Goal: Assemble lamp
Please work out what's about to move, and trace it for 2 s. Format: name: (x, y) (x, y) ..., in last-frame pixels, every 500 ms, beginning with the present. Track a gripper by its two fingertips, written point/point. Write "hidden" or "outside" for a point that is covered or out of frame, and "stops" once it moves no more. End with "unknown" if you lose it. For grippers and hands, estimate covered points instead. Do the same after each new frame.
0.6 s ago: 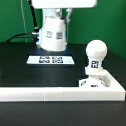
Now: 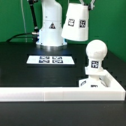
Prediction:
white lamp shade: (76, 23) (87, 15) (98, 19) (99, 37) (96, 48)
gripper: (87, 10)/(89, 10) (96, 3)/(98, 3) (112, 6)/(114, 6) (112, 24)/(113, 24) (109, 37)/(111, 37)

